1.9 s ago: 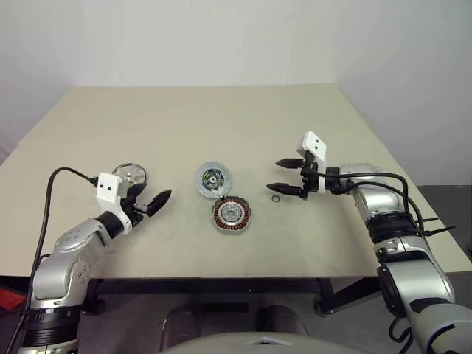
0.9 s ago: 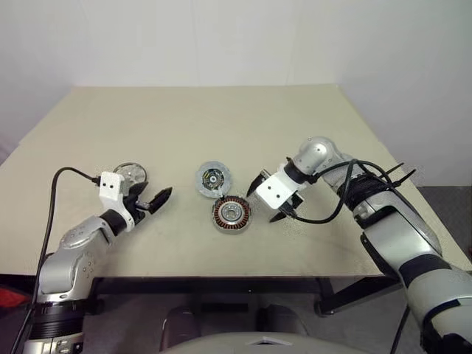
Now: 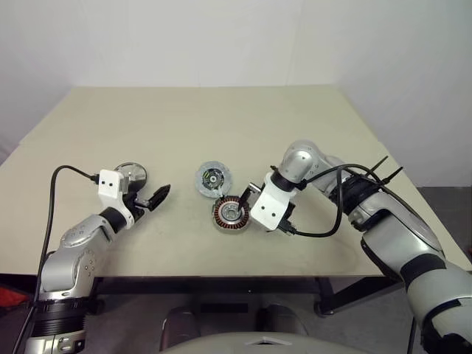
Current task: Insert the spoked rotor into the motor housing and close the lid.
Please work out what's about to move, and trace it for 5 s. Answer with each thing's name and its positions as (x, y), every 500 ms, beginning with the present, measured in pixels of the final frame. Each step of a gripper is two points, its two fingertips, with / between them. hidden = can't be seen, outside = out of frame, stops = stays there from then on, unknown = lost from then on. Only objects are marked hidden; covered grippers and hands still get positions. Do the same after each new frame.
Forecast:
motor housing with copper coils: (232, 215) (228, 211) (223, 207) (216, 201) (213, 190) (213, 185) stops
gray lid with circuit board: (213, 179) (215, 176) (216, 172) (217, 165) (219, 157) (220, 154) stops
small metal ring: hidden hidden hidden (275, 198) (275, 198) (275, 198) (275, 198) (275, 198) (275, 198) (275, 197) (261, 193)
right gripper: (238, 211)/(263, 228) (234, 210)/(254, 225) (229, 207)/(244, 219) (222, 202)/(233, 212) (218, 192)/(228, 202) (227, 187)/(234, 198) (245, 186)/(248, 198) (263, 186)/(263, 199) (272, 190)/(269, 203) (273, 193)/(271, 201) (260, 190)/(259, 196)

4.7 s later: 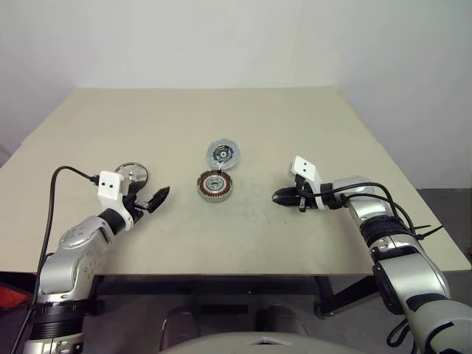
small metal ring: (275, 197) (248, 190) (214, 181) (215, 179) (209, 181) (212, 182) (212, 182) (212, 183) (212, 183) hidden (212, 183)
right gripper: (273, 194)/(272, 200) (246, 187)/(245, 193) (213, 178)/(212, 184) (214, 176)/(212, 182) (206, 179)/(205, 184) (209, 179)/(209, 184) (208, 180)/(207, 184) (207, 180)/(206, 184) (206, 178)/(205, 182) (205, 181)/(204, 185) (207, 173)/(206, 177)

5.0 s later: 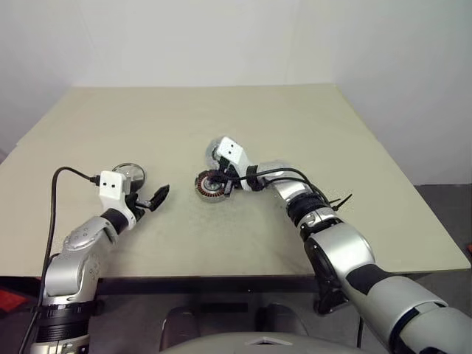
left gripper: (144, 180)/(170, 185) (138, 180)/(164, 184) (133, 182)/(159, 185) (128, 183)/(154, 185) (120, 183)/(147, 182) (93, 195)/(117, 184) (98, 188)/(115, 175) (107, 189)/(122, 181) (118, 187)/(128, 176) (128, 179)/(140, 173) (140, 171)/(156, 170)
right gripper: (207, 173)/(206, 177) (208, 171)/(207, 174) (208, 174)/(208, 177) (209, 176)/(208, 180) (211, 166)/(210, 169) (223, 155)/(223, 158) (229, 151)/(229, 154) (234, 146)/(233, 149) stops

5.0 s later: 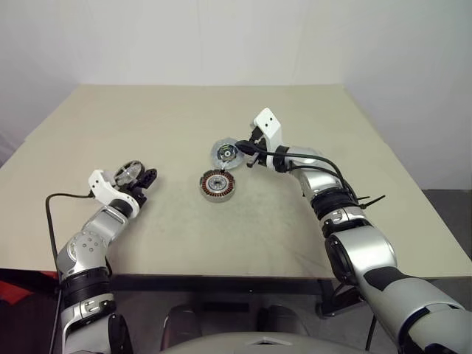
silver spoked rotor: (129, 174) (131, 173) (132, 173) (132, 173) (138, 172) (158, 171) (195, 171) (219, 174) (217, 175) (219, 178) (219, 180)
left gripper: (140, 171)/(156, 170) (136, 174)/(145, 171) (133, 176)/(137, 171) (127, 176)/(130, 171) (125, 177)/(128, 173) (146, 177)/(148, 173) (183, 176)/(186, 171) (209, 177)/(213, 172) (206, 178)/(210, 173) (207, 181)/(211, 176) (204, 180)/(209, 172)
right gripper: (235, 143)/(235, 146) (236, 143)/(235, 146) (236, 142)/(235, 145) (237, 142)/(236, 145) (237, 142)/(237, 145) (242, 145)/(241, 148) (252, 155)/(252, 157) (259, 160)/(258, 163) (260, 159)/(259, 161) stops

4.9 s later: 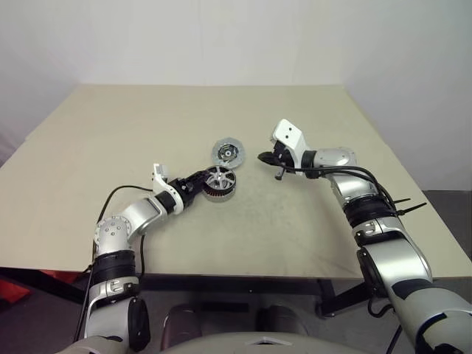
left gripper: (206, 180)/(212, 172) (195, 182)/(199, 174) (190, 177)/(194, 171) (183, 174)/(186, 169) (186, 175)/(189, 170) (184, 177)/(187, 172) (186, 179)/(189, 174) stops
right gripper: (258, 156)/(257, 159) (257, 156)/(257, 159) (231, 169)/(230, 171) (221, 181)/(220, 183) (223, 168)/(222, 171) (223, 174)/(222, 177) (233, 156)/(231, 165) (235, 156)/(241, 177) (226, 174)/(239, 197) (221, 181)/(242, 205) (217, 182)/(237, 202)

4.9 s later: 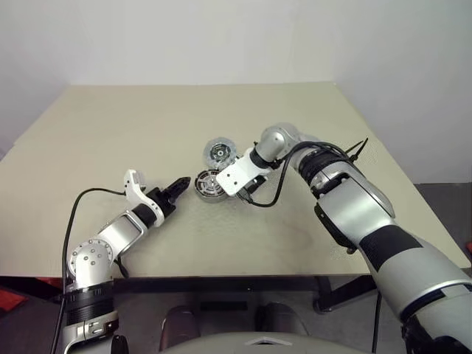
motor housing with copper coils: (212, 186) (212, 186) (212, 186) (210, 187) (207, 188) (203, 190) (199, 191) (200, 184) (194, 187) stops
gray lid with circuit board: (220, 153) (220, 153) (220, 153) (214, 151) hidden hidden hidden hidden (229, 181) stops
silver spoked rotor: (212, 183) (212, 183) (212, 183) (210, 183) (206, 185) (202, 187) (198, 187) (199, 179) (194, 183) stops
left gripper: (188, 182)/(191, 177) (185, 182)/(187, 177) (184, 182)/(186, 178) (184, 182)/(186, 178) (179, 182)/(181, 177) (174, 182)/(176, 177) (170, 181)/(172, 176) (168, 186)/(170, 181) (171, 184)/(173, 179) (170, 184)/(173, 179) (166, 183)/(169, 178)
right gripper: (218, 181)/(237, 201) (215, 184)/(236, 205) (216, 186)/(228, 199) (216, 187)/(224, 197) (208, 190)/(213, 198) (200, 192)/(202, 200) (191, 193)/(190, 201) (188, 182)/(188, 190) (188, 168)/(188, 174) (215, 114)/(212, 121) (266, 159)/(265, 162)

